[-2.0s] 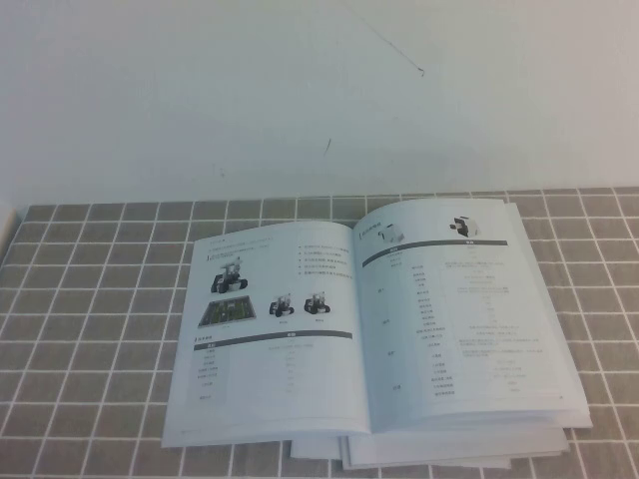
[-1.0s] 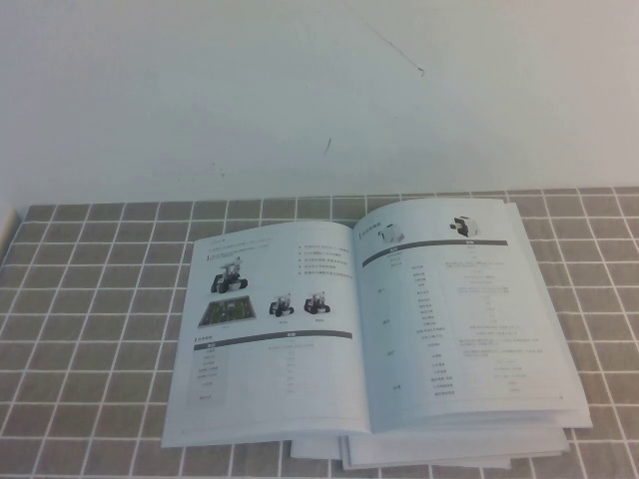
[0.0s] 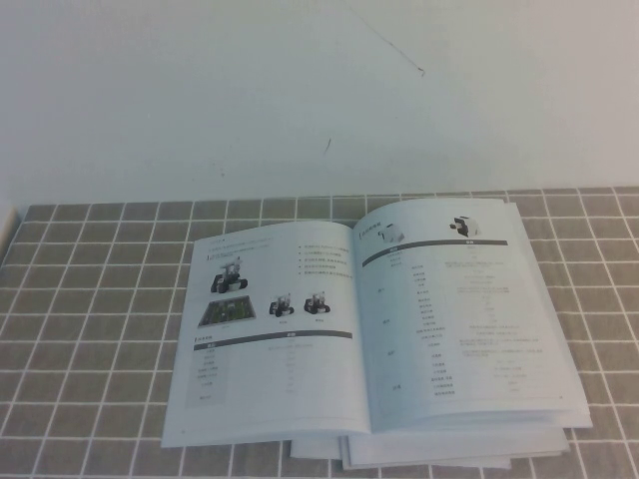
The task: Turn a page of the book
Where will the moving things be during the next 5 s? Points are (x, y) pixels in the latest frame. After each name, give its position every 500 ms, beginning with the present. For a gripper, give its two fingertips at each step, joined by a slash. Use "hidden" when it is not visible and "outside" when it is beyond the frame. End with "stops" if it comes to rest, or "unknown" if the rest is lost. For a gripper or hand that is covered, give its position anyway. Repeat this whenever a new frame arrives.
printed book page: (457, 311) (457, 311) (457, 311) (457, 312) (457, 313) (457, 312) (456, 312) (448, 306) (443, 292) (453, 283) (458, 289)
robot's left gripper: outside (178, 283)/(178, 283) (218, 357)/(218, 357) (219, 362)/(219, 362) (231, 344)/(231, 344) (262, 334)/(262, 334) (277, 350)/(277, 350) stops
robot's right gripper: outside (612, 270)/(612, 270) (540, 316)/(543, 315) (518, 333)/(542, 331) (506, 336)/(527, 336) (507, 291)/(529, 290) (512, 324)/(535, 321) (507, 332)/(529, 330) (482, 272)/(498, 273) (477, 242)/(490, 246) (497, 219)/(514, 220)

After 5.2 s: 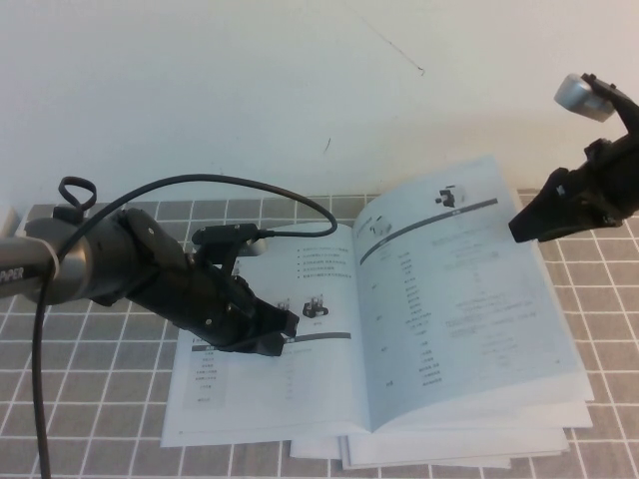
printed book page: (459, 292) (456, 311) (453, 313) (453, 313) (453, 313) (447, 309) (443, 305) (456, 310) (455, 308) (457, 303) (459, 296)
robot's right gripper: (516, 232)/(536, 232) (514, 288)/(536, 291) (503, 310)/(525, 315) (513, 321)/(535, 324) (511, 321)/(532, 324) (508, 342)/(529, 345) (470, 302)/(485, 310) (513, 312)/(530, 318) (528, 328)/(548, 332) (514, 311)/(531, 318) (498, 243)/(510, 252)

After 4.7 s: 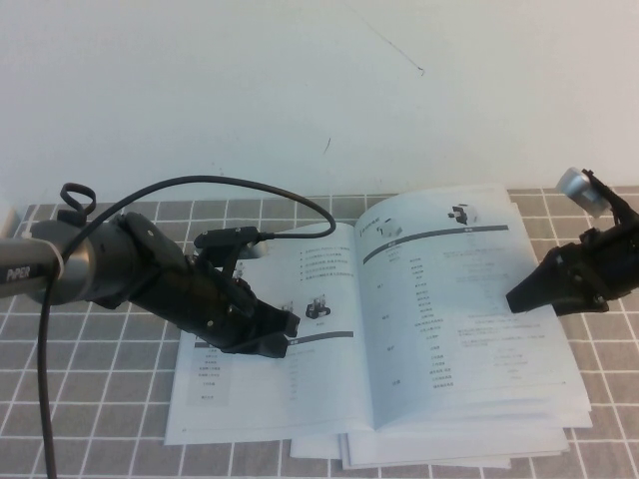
printed book page: (458, 301) (459, 293) (460, 288) (462, 300) (459, 308) (456, 311) (454, 313) (453, 311) (440, 294) (438, 284) (448, 279)
robot's right gripper: (511, 303)/(527, 310) (496, 234)/(507, 245) (513, 226)/(525, 233) (517, 265)/(532, 268) (520, 316)/(538, 321) (521, 332)/(539, 337) (521, 340)/(539, 344) (526, 344)/(544, 348) (517, 343)/(533, 349) (486, 290)/(496, 299) (462, 271)/(472, 280)

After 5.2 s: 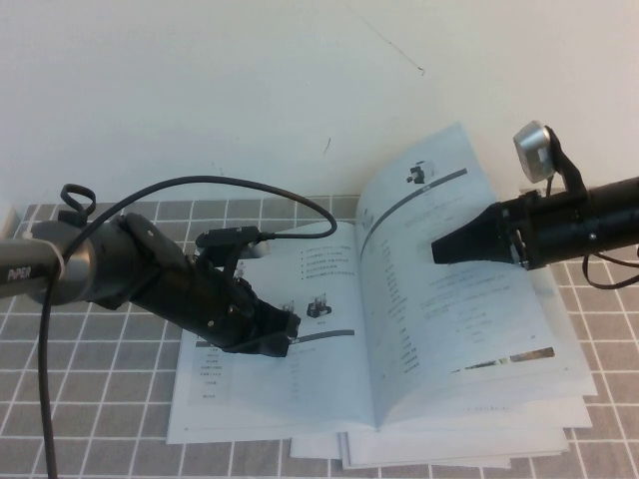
printed book page: (444, 269) (415, 264) (384, 257) (378, 254) (378, 254) (373, 255) (351, 259) (292, 289) (283, 309) (284, 293) (277, 316)
robot's left gripper: (287, 350)/(287, 350) (287, 348)/(287, 348) (291, 338)/(291, 338) (312, 267)/(312, 267) (387, 325)/(387, 325) (480, 326)/(480, 326) (462, 312)/(462, 312) (383, 328)/(383, 328) (358, 367)/(358, 367) (397, 318)/(397, 318) (368, 256)/(368, 256)
robot's right gripper: (434, 251)/(443, 262) (425, 191)/(430, 202) (380, 190)/(385, 199) (380, 191)/(385, 199) (380, 191)/(385, 199) (380, 191)/(385, 199) (404, 179)/(409, 186) (432, 299)/(439, 298) (465, 344)/(465, 344) (479, 352)/(479, 352) (479, 351)/(479, 351)

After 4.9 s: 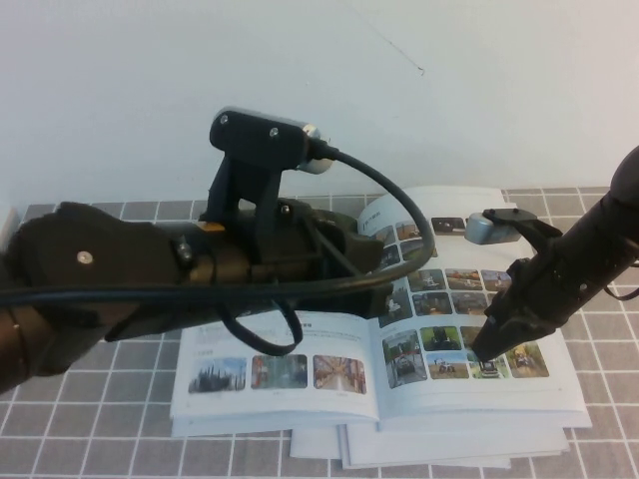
robot's left gripper: (375, 246)/(375, 246) (327, 319)/(327, 319) (305, 353)/(305, 353) (319, 292)/(319, 292) (179, 218)/(179, 218) (60, 349)/(60, 349) (75, 395)/(75, 395) (75, 393)/(75, 393) (47, 418)/(47, 418) outside outside
robot's right gripper: (479, 352)/(479, 352) (478, 350)/(478, 350) (487, 380)/(487, 380) (489, 284)/(489, 284) outside outside outside outside outside stops

